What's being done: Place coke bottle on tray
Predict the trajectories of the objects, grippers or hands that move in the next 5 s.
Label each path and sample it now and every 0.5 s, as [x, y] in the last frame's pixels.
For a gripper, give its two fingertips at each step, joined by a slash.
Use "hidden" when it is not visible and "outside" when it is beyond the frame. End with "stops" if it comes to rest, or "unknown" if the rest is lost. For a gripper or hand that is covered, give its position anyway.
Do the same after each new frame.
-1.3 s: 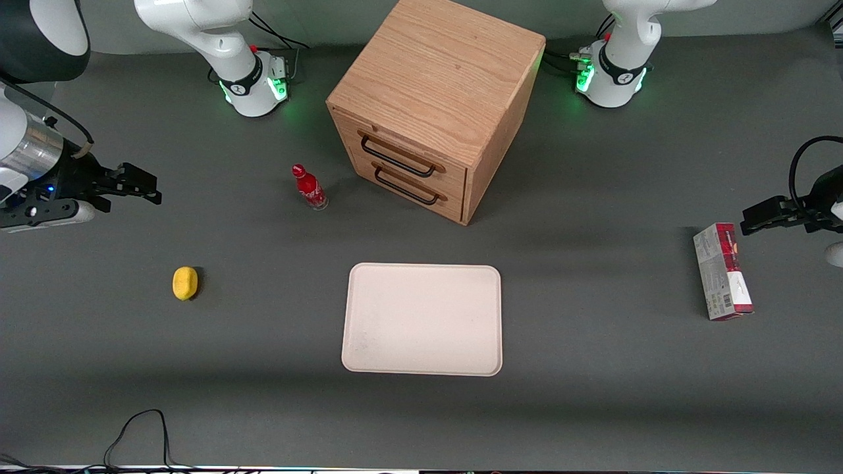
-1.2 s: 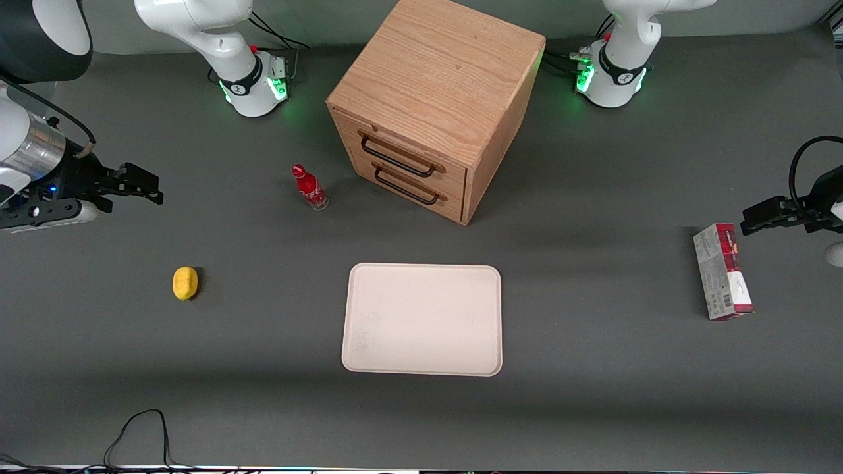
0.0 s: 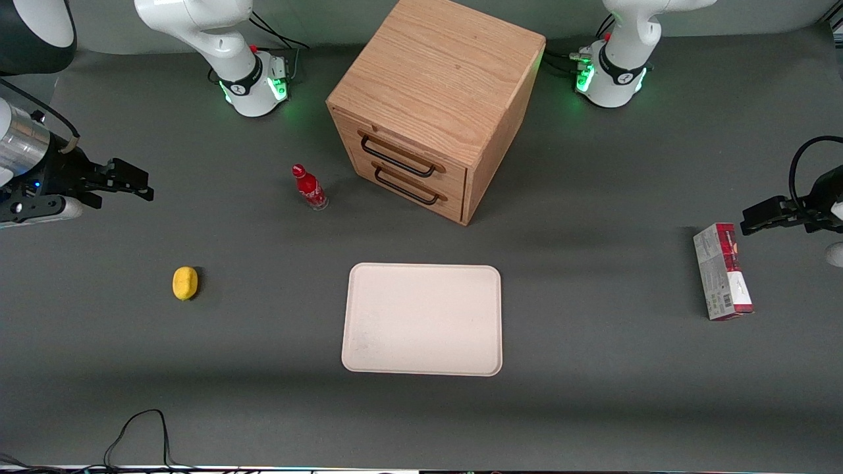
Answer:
red coke bottle: [310, 188] [310, 188] [310, 188] [310, 188] [310, 188] [310, 188] [310, 188] [310, 188] [305, 188] [288, 193] [283, 229]
gripper: [104, 203]/[151, 196] [175, 175]/[223, 171] [219, 149]/[268, 147] [251, 159]/[293, 157] [267, 163]/[304, 161] [276, 169]/[311, 166] [283, 172]/[316, 169] [294, 173]/[309, 172] [294, 172]/[305, 171] [268, 174]/[282, 173] [251, 214]/[267, 214]

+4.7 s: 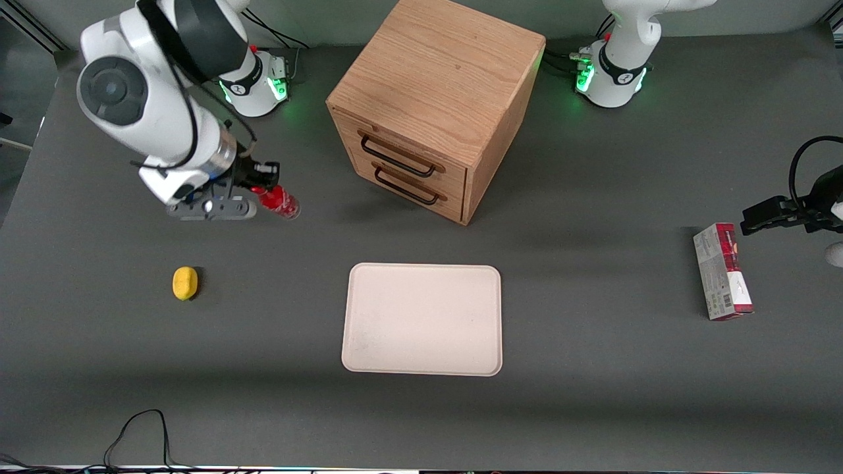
red coke bottle: [275, 200] [288, 251] [316, 299] [337, 326] [350, 339] stops
gripper: [256, 186]/[271, 186] [264, 240]/[280, 240] [297, 289]/[313, 289] [321, 320]/[335, 321] [341, 328]/[354, 329] [341, 329]/[358, 330] [328, 327]/[368, 330] [327, 328]/[368, 331] [284, 285]/[329, 282] [194, 223]/[237, 214] [175, 203]/[217, 193]

